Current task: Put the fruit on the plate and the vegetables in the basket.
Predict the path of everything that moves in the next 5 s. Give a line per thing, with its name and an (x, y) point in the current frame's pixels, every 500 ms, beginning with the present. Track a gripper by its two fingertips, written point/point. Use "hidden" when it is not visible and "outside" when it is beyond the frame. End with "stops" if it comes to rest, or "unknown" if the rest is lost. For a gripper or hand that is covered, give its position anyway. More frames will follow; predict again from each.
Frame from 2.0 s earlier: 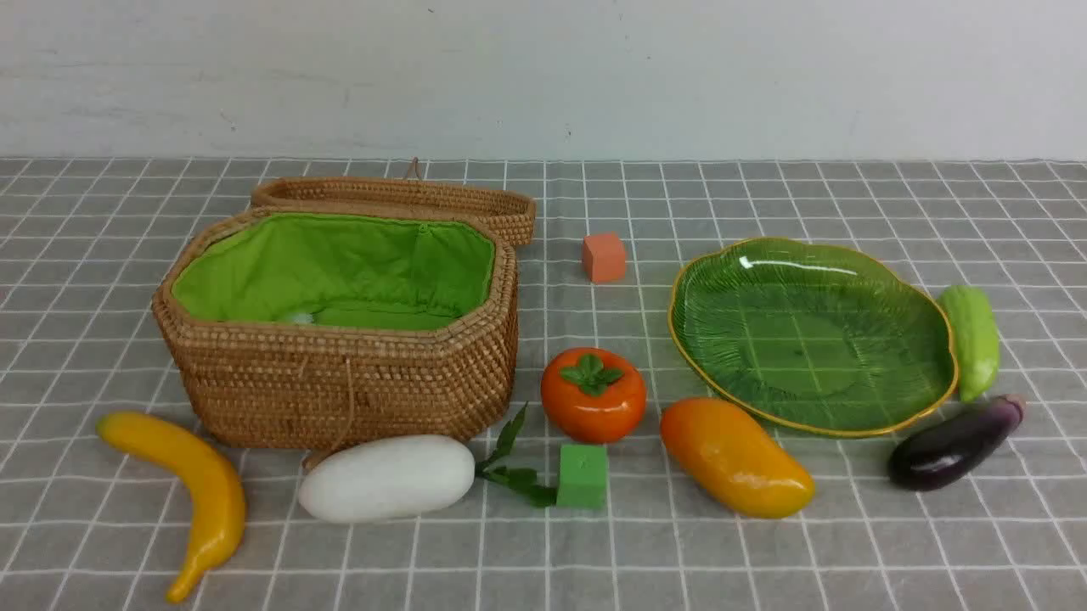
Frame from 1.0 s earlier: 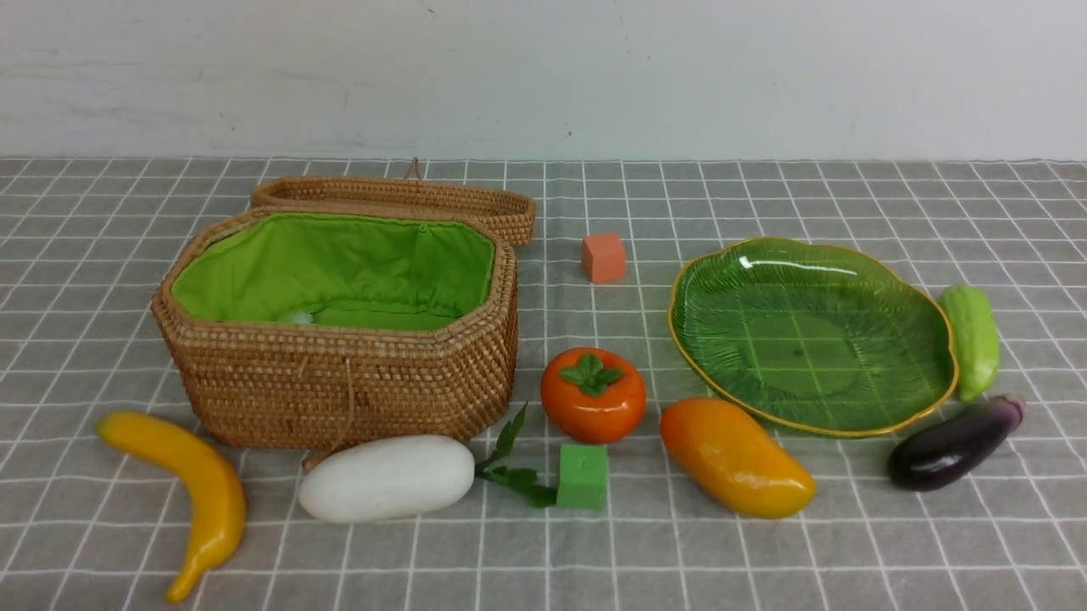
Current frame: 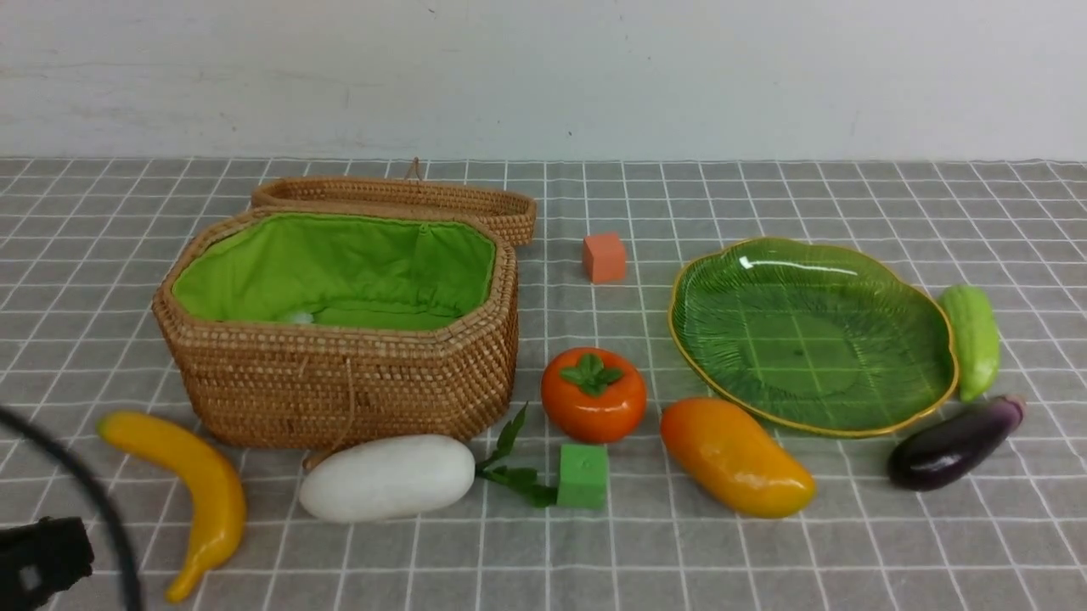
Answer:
yellow banana: (195, 487) (195, 487) (157, 481) (110, 473) (271, 386) (742, 276) (798, 291) (788, 338) stops
robot's left gripper: (74, 549)/(74, 549) (196, 575)/(196, 575) (178, 530)/(247, 514) (173, 554)/(220, 542) (237, 411)/(286, 413) (790, 341)/(828, 364) (785, 317)/(816, 341) (745, 348)/(810, 396) (559, 352)/(563, 358) (334, 464)/(379, 543) (368, 448)/(394, 518)

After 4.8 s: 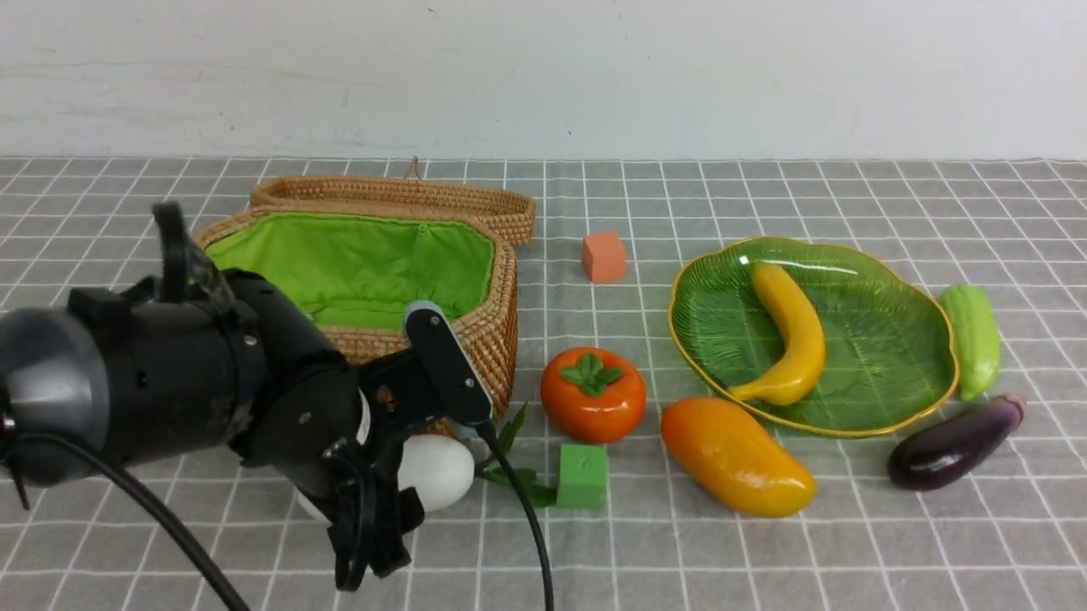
white radish with leaves: (396, 477) (403, 477) (401, 479) (397, 482) (387, 470) (323, 199) (329, 316) (346, 335) hidden hidden hidden
orange-red persimmon: (593, 395) (593, 395) (593, 395) (593, 395) (593, 395) (593, 395) (593, 395) (593, 395) (586, 384) (581, 374) (578, 364)
robot's left gripper: (357, 453)/(391, 525) (384, 444)/(410, 513) (388, 447)/(422, 524) (389, 480)/(414, 541) (349, 457)/(384, 522) (279, 187)/(314, 254) (265, 221)/(301, 306) (452, 301)/(454, 302) (586, 336)/(631, 397) (583, 356)/(620, 416) (578, 336)/(624, 399)

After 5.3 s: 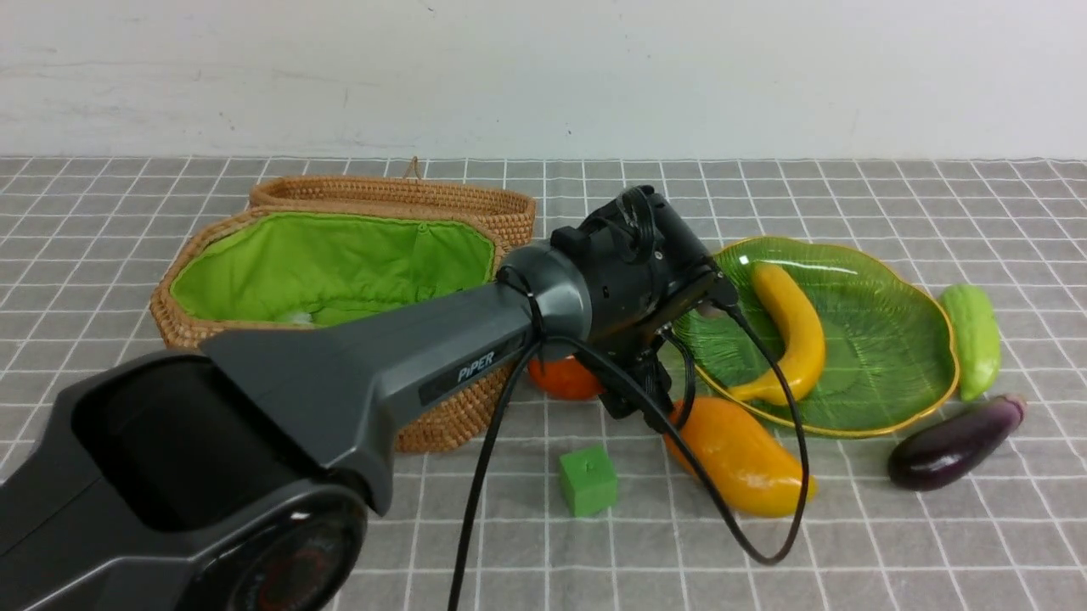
orange-red persimmon: (576, 356) (618, 309) (759, 321) (765, 343) (763, 351) stops
orange-yellow mango: (735, 457) (735, 457) (735, 457) (735, 457) (735, 457) (738, 457) (721, 459) (745, 421) (869, 299) (879, 352) (881, 346)
robot's left gripper: (576, 340)/(617, 400) (627, 285)/(672, 330) (759, 299)/(806, 339) (732, 237)/(801, 277) (506, 118)/(506, 118) (184, 474)/(184, 474) (185, 502)/(185, 502) (183, 515)/(183, 515) (212, 406)/(212, 406) (218, 411)/(218, 411) (218, 412)/(218, 412)
robot's right gripper: outside outside outside outside (930, 480)/(955, 471) (732, 449)/(802, 425) (692, 492)/(758, 462) (678, 509)/(735, 484) (841, 338)/(909, 342) (872, 341)/(956, 348) (951, 285)/(1017, 312)

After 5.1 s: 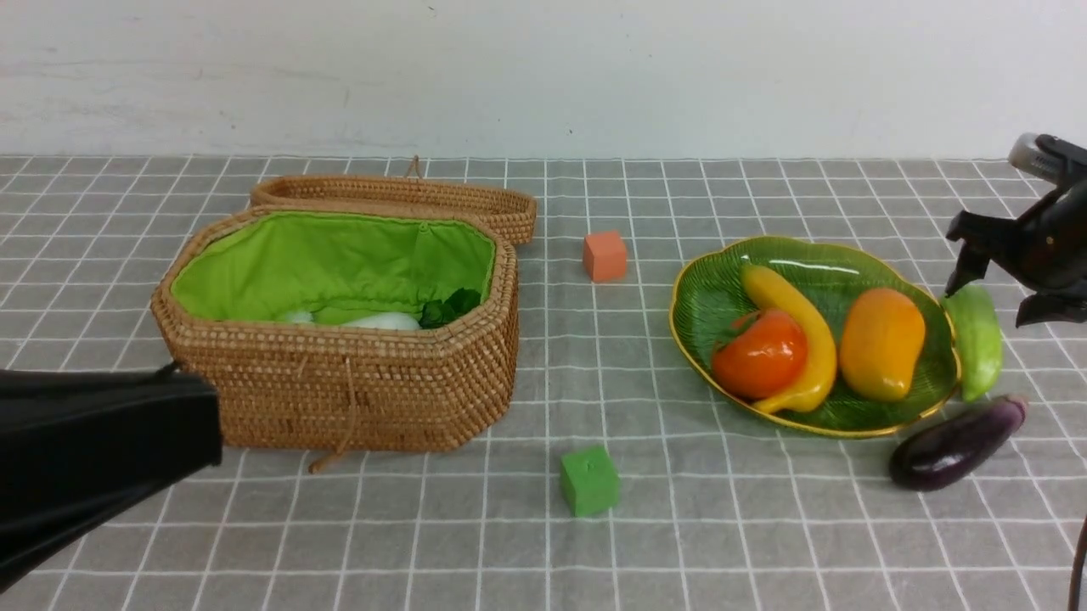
light green gourd: (972, 341) (989, 348) (960, 298) (699, 216) (367, 214) hidden hidden hidden hidden hidden hidden
purple eggplant: (954, 445) (954, 445) (962, 449) (968, 453) (968, 453) (968, 453) (968, 453) (968, 450) (974, 449) (998, 389) (621, 208)
robot's left gripper: (218, 412)/(218, 412) (218, 412)/(218, 412) (220, 444)/(220, 444) (101, 482)/(101, 482) (42, 431)/(42, 431) (114, 515)/(114, 515) outside outside outside outside (43, 409)/(43, 409)
robot's right gripper: (946, 291)/(1011, 318) (939, 316)/(1001, 344) (974, 320)/(1026, 334) (562, 137)/(602, 136) (266, 199)/(330, 163) (526, 181)/(562, 178) (998, 345)/(1013, 346) (963, 422)/(1053, 474) (940, 428)/(994, 461) (1018, 454)/(1076, 469) (516, 113)/(556, 93)

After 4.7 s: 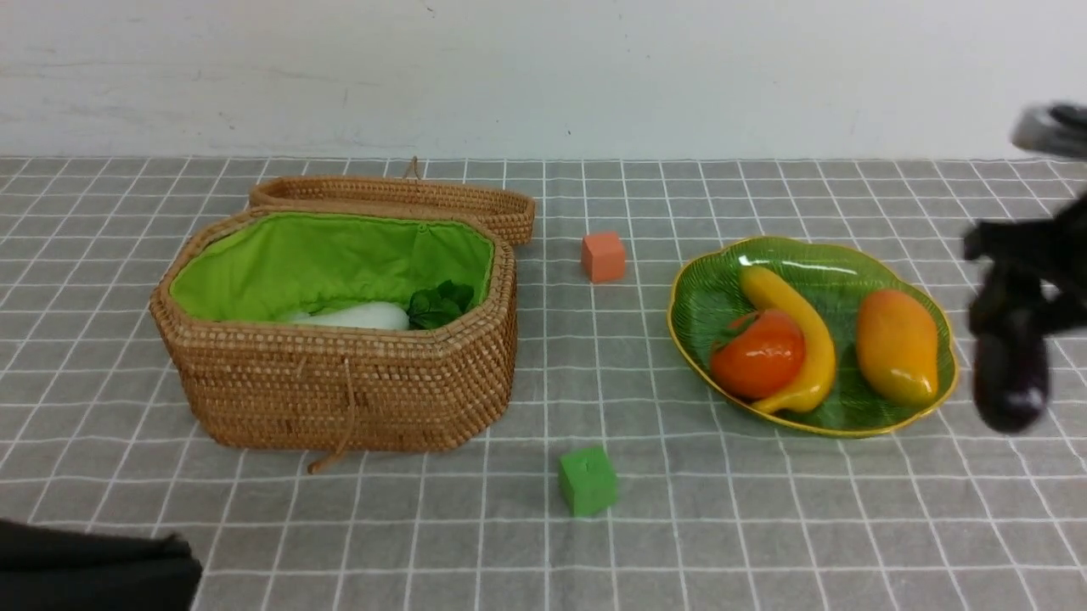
purple eggplant: (1011, 348) (362, 115) (367, 270) (369, 300) stops
robot's left gripper: (188, 570)/(188, 571) outside outside (173, 536)/(173, 536) outside outside outside outside outside outside outside
robot's right gripper: (948, 307)/(1002, 315) (328, 116)/(365, 80) (331, 256)/(385, 193) (645, 120)/(647, 119) (976, 437)/(977, 436) outside outside outside stops

